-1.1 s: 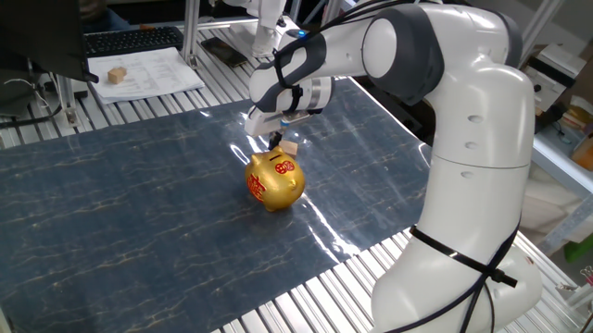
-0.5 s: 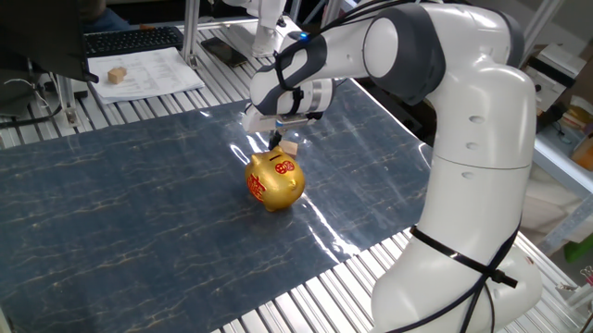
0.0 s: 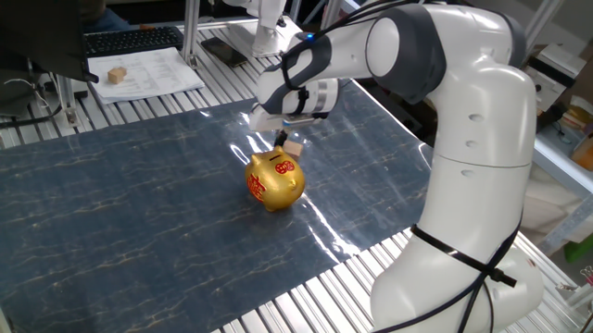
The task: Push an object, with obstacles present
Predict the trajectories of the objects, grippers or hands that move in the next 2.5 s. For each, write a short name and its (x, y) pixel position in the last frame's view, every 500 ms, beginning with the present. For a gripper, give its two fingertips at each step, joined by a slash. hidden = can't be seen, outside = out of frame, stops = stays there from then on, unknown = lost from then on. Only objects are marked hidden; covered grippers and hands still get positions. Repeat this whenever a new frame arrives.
small wooden cube: (292, 153) (303, 160) (309, 166) (314, 169) stops
robot gripper: (275, 148)/(278, 149) (288, 152)/(291, 153) (294, 159)/(296, 160) (299, 160)/(302, 161) (302, 154)/(305, 155) (304, 146)/(307, 147)

